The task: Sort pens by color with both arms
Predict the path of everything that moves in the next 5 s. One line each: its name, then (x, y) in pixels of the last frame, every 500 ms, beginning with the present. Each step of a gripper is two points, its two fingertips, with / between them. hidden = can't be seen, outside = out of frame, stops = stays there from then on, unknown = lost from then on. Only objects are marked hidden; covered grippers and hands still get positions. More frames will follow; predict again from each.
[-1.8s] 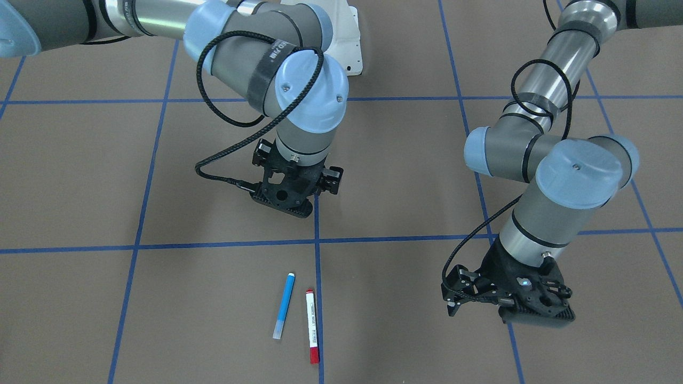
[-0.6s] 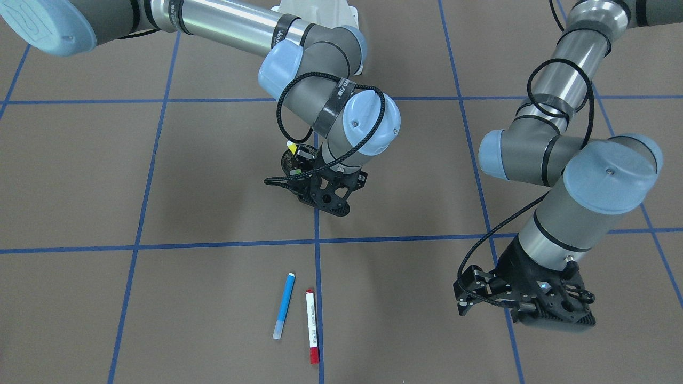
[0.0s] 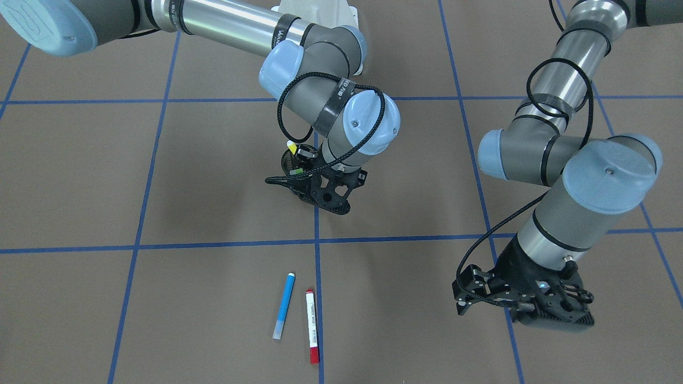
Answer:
robot's right gripper: (334, 183)/(306, 172) (331, 176)/(305, 166) (324, 177)/(301, 168) (326, 173)/(305, 164) (322, 171)/(306, 165) (319, 172)/(305, 167) (316, 171)/(306, 167) (317, 165)/(307, 161) stops

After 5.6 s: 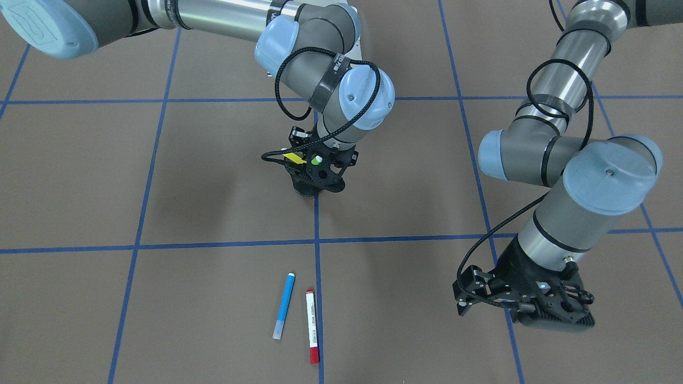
green highlighter pen: (308, 170) hidden hidden hidden (307, 164) (313, 191) (319, 221) (322, 268) (322, 321) (328, 325) (336, 311)
robot's left gripper: (510, 318)/(461, 311) (511, 318)/(461, 311) (510, 318)/(461, 311) (510, 318)/(461, 311) (510, 318)/(461, 311) (511, 318)/(462, 311) (513, 319)/(464, 312) (517, 317)/(468, 311) (519, 317)/(470, 310) (525, 314)/(477, 308) (528, 314)/(480, 309)
robot's right gripper: (322, 163)/(305, 157) (324, 163)/(305, 156) (320, 165)/(305, 159) (314, 165)/(307, 162) (316, 157)/(308, 155) (315, 134)/(306, 132) (320, 173)/(309, 172) (332, 248)/(322, 248) (324, 305)/(315, 305) (334, 304)/(325, 304) (344, 296)/(330, 296)

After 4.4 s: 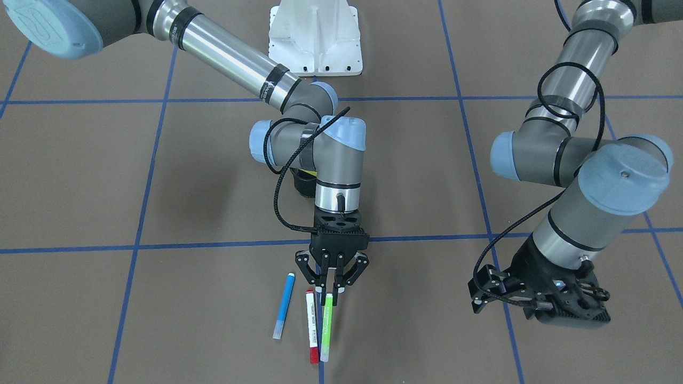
green highlighter pen: (327, 327) (335, 313) (331, 311) (325, 311) stops
robot's left gripper: (523, 315)/(475, 309) (527, 314)/(480, 308) (527, 314)/(480, 309) (511, 304)/(463, 299) (469, 252)/(414, 252) (389, 192)/(337, 197) (328, 153)/(284, 160) (308, 140)/(271, 147) (304, 149)/(272, 154) (302, 157)/(274, 161) (300, 160)/(280, 163)
robot's right gripper: (331, 306)/(322, 306) (341, 297)/(332, 297) (361, 293)/(324, 296) (333, 305)/(281, 317) (228, 286)/(175, 294) (146, 282)/(98, 283) (122, 284)/(74, 283) (119, 282)/(72, 282) (121, 281)/(74, 281) stops

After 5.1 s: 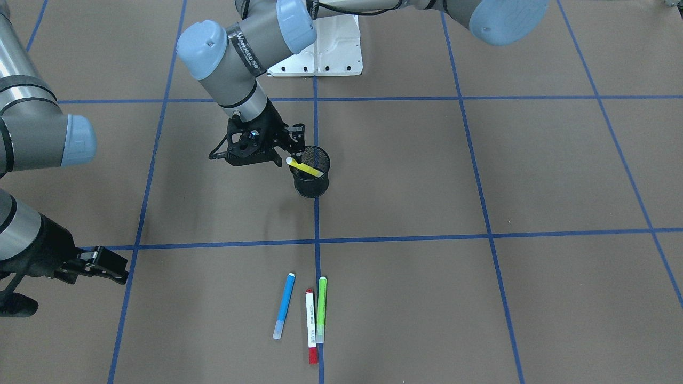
yellow highlighter pen: (305, 167) (306, 168) (310, 164) (320, 152) (331, 140) (336, 158) (340, 193) (354, 250) (385, 324) (382, 353) (355, 341)
robot's left gripper: (301, 161)/(280, 164) (298, 162)/(286, 164) (301, 166)/(293, 167) (318, 157)/(310, 159) (328, 132)/(319, 133) (341, 129)/(331, 129) (346, 188)/(335, 188) (362, 274)/(351, 275) (397, 333)/(387, 335) (391, 328)/(382, 330) (355, 315)/(347, 317)
robot's right gripper: (124, 279)/(77, 280) (125, 279)/(77, 280) (126, 278)/(79, 279) (130, 278)/(82, 279) (133, 275)/(85, 277) (134, 273)/(86, 275) (135, 272)/(86, 274) (136, 270)/(86, 273) (137, 252)/(90, 250) (97, 253)/(43, 257) (77, 254)/(17, 262)

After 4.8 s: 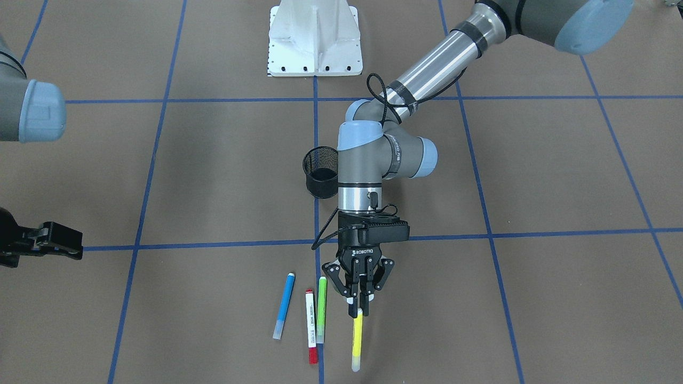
yellow highlighter pen: (357, 340) (352, 341) (348, 337) (345, 330) stops
robot's left gripper: (364, 316)/(356, 317) (356, 317)/(348, 319) (357, 315)/(339, 318) (394, 308)/(349, 308) (426, 317)/(378, 313) (460, 281)/(411, 275) (464, 212)/(417, 206) (505, 194)/(459, 188) (622, 200)/(571, 194) outside outside
robot's right gripper: (79, 254)/(20, 261) (76, 254)/(16, 262) (75, 254)/(15, 263) (60, 255)/outside (21, 256)/outside (15, 256)/outside (8, 255)/outside outside outside outside outside

